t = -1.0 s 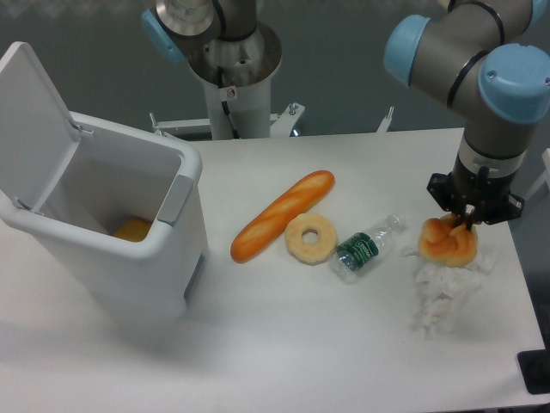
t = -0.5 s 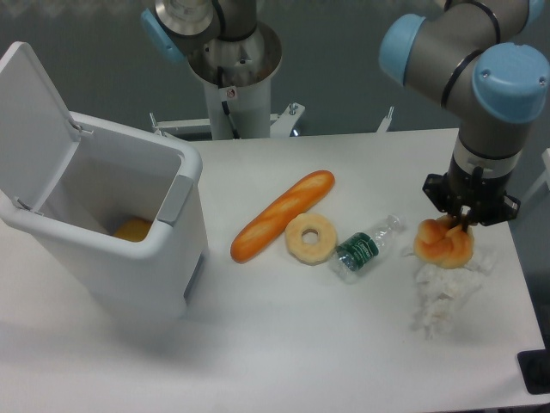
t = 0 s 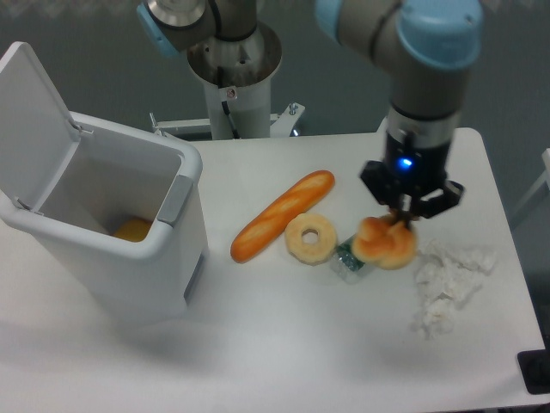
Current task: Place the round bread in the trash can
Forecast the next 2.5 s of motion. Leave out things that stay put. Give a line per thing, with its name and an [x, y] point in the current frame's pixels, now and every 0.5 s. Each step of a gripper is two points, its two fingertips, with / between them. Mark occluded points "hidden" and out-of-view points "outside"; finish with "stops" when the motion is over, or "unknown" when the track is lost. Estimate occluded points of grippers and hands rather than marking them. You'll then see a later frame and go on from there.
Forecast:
round knotted bread roll: [384, 243] [256, 217] [153, 202] [141, 222] [132, 238] [132, 238]
gripper: [401, 232]/[401, 232] [282, 216]/[282, 216] [160, 174]/[160, 174] [136, 178]/[103, 149] [187, 184]/[140, 150] [349, 198]/[294, 176]

